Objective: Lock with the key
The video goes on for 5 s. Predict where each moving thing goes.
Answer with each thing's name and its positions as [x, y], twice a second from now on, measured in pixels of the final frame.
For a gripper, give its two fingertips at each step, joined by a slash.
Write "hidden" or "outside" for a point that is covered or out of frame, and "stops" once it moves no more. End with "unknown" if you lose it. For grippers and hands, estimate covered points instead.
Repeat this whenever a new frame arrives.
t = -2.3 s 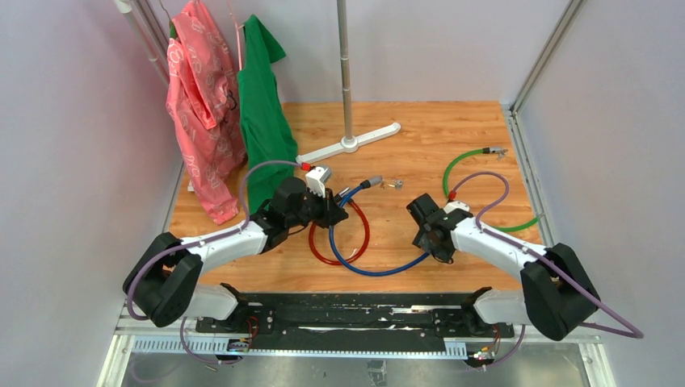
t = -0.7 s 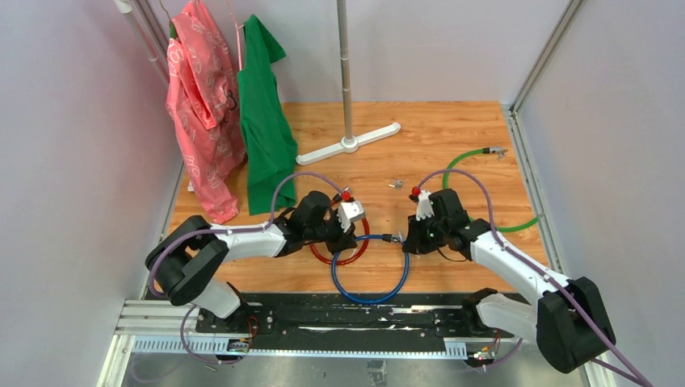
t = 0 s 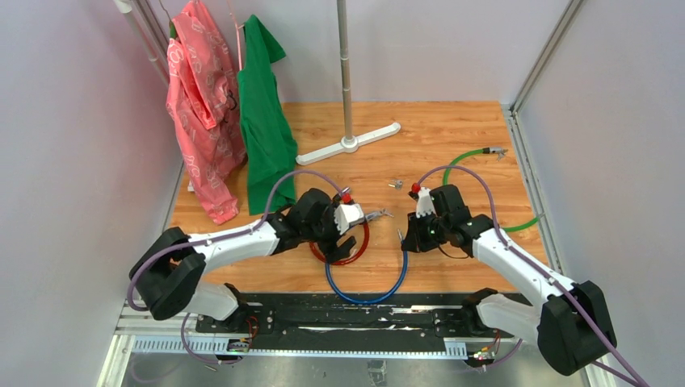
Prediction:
blue cable lock: [362, 261] [357, 256] [356, 255] [352, 259] [351, 258] [353, 251] [352, 254] [351, 254] [350, 256] [347, 262] [344, 265]
silver keys of blue lock: [386, 214] hidden [354, 202] [374, 210] [384, 211] [384, 204] [387, 212] [388, 220] [387, 223] hidden hidden
robot's left gripper: [341, 231]/[350, 254] [331, 212]/[346, 225] [321, 224]/[333, 232] [339, 228]/[340, 228] [342, 220]/[343, 221] [345, 205]/[345, 206] [346, 202]/[346, 203] [348, 203]/[348, 204] [349, 206]/[349, 209] [350, 221]/[350, 243] [351, 235]/[351, 237]
robot's right gripper: [403, 247]/[405, 247] [404, 247]/[405, 246] [404, 248]/[406, 247] [397, 247]/[398, 246] [379, 245]/[380, 244] [380, 233]/[380, 233] [376, 215]/[394, 200] [364, 209]/[369, 200] [366, 219]/[368, 215] [365, 242]/[365, 235] [362, 238]/[362, 231]

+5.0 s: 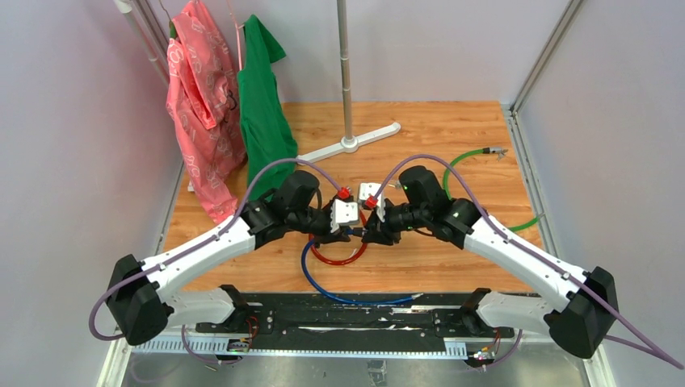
blue cable lock: [345, 267] [338, 225] [332, 182] [335, 132] [340, 97] [348, 93] [347, 111] [344, 177] [354, 204] [362, 218] [362, 213]
silver keys of blue lock: hidden hidden [401, 112] [395, 65] [391, 35] [395, 36] [391, 48] [363, 119] [365, 146] [372, 159] [377, 161]
robot's left gripper: [351, 236]/[351, 238] [358, 191]/[358, 193] [359, 129]/[360, 131] [350, 63]/[351, 65] [358, 58]/[360, 60] [361, 57]/[363, 59] [363, 61]/[364, 62] [331, 146]/[332, 147] [343, 181]/[344, 182] [351, 186]/[351, 186] [353, 185]/[354, 185]
robot's right gripper: [362, 239]/[362, 231] [392, 195]/[408, 178] [406, 180]/[427, 178] [376, 181]/[395, 188] [359, 157]/[368, 179] [344, 161]/[352, 184] [346, 171]/[348, 174] [379, 169]/[381, 168] [387, 208]/[389, 206] [385, 205]/[386, 204] [382, 197]/[383, 195]

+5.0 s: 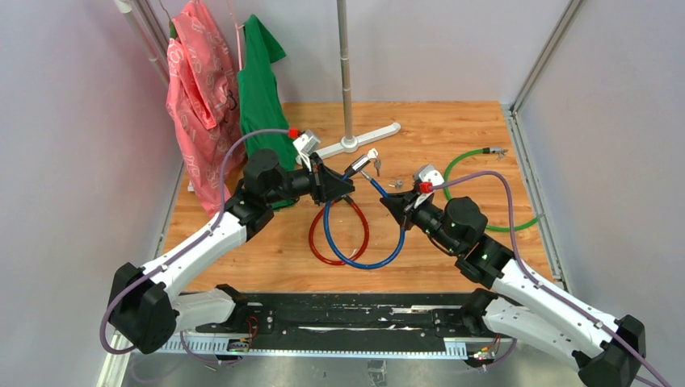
blue cable lock: [362, 213] [361, 213] [359, 215] [340, 229] [330, 223] stops
silver keys of blue lock: [377, 161] [374, 160] [372, 163] [369, 194] [365, 197] [362, 202] [365, 208] [366, 214] stops
robot's left gripper: [353, 185]/[354, 185] [354, 187]/[354, 188] [355, 195]/[356, 196] [338, 210]/[338, 211] [331, 202]/[331, 204] [331, 210]/[331, 212] [333, 214]/[333, 215] stops
robot's right gripper: [382, 197]/[383, 195] [382, 196]/[384, 195] [377, 196]/[379, 195] [361, 217]/[362, 215] [344, 201]/[345, 200] [347, 207]/[348, 206] [341, 213]/[346, 206] [341, 226]/[350, 210] [353, 235]/[362, 218] [377, 224]/[387, 204] [360, 218]/[364, 193]

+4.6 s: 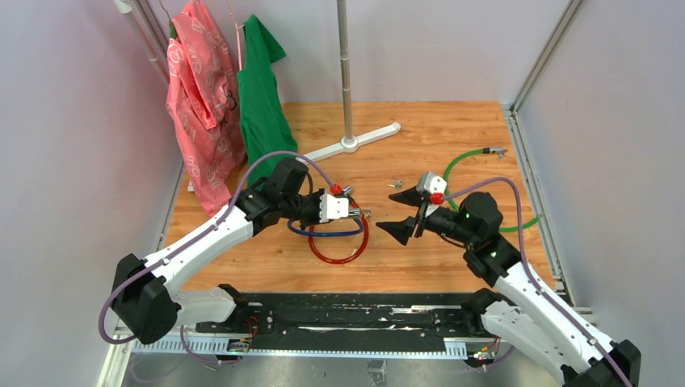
robot's left gripper: [333, 216]/[333, 217] [333, 216]/[333, 217] [333, 216]/[333, 217] [333, 216]/[333, 217] [332, 216]/[332, 218] [338, 208]/[339, 232] [348, 215]/[349, 222] stops
robot's right gripper: [376, 221]/[387, 197] [358, 225]/[360, 200] [354, 223]/[355, 207] [350, 222]/[350, 210] [350, 218]/[350, 210] [351, 218]/[351, 210] [351, 219]/[351, 210] [356, 226]/[359, 201] [362, 233]/[369, 214] [355, 224]/[360, 210] [354, 220]/[355, 217]

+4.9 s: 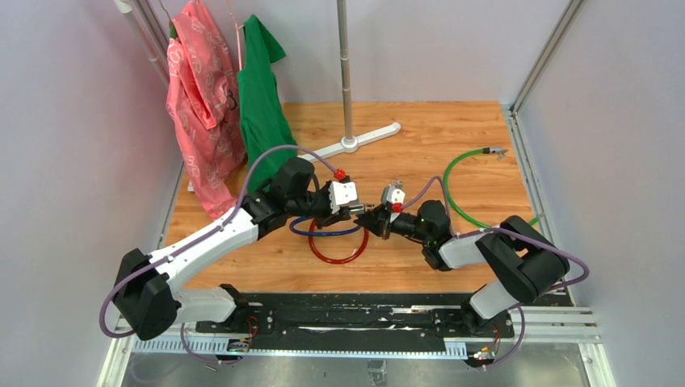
robot's right gripper: [353, 219]/[354, 216] [355, 230]/[355, 227] [357, 233]/[358, 230] [357, 227]/[358, 224] [351, 228]/[355, 214] [366, 234]/[375, 211] [368, 211]/[379, 192] [365, 212]/[369, 202] [363, 209]/[365, 205] [362, 209]/[362, 209] [363, 214]/[363, 214]

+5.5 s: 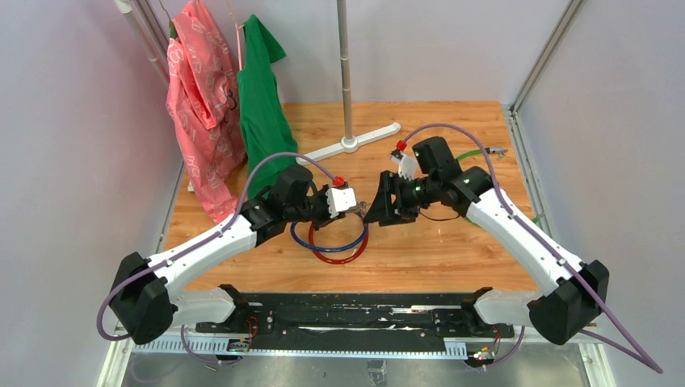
robot's right gripper: [365, 221]/[379, 224] [380, 220]/[379, 208] [376, 211]/[370, 206] [372, 206]/[366, 204] [368, 203]/[363, 201] [362, 206]/[362, 206] [361, 208]/[361, 208] [368, 225]/[363, 206] [367, 229]/[377, 208] [356, 228]/[362, 214] [355, 221]/[356, 218]

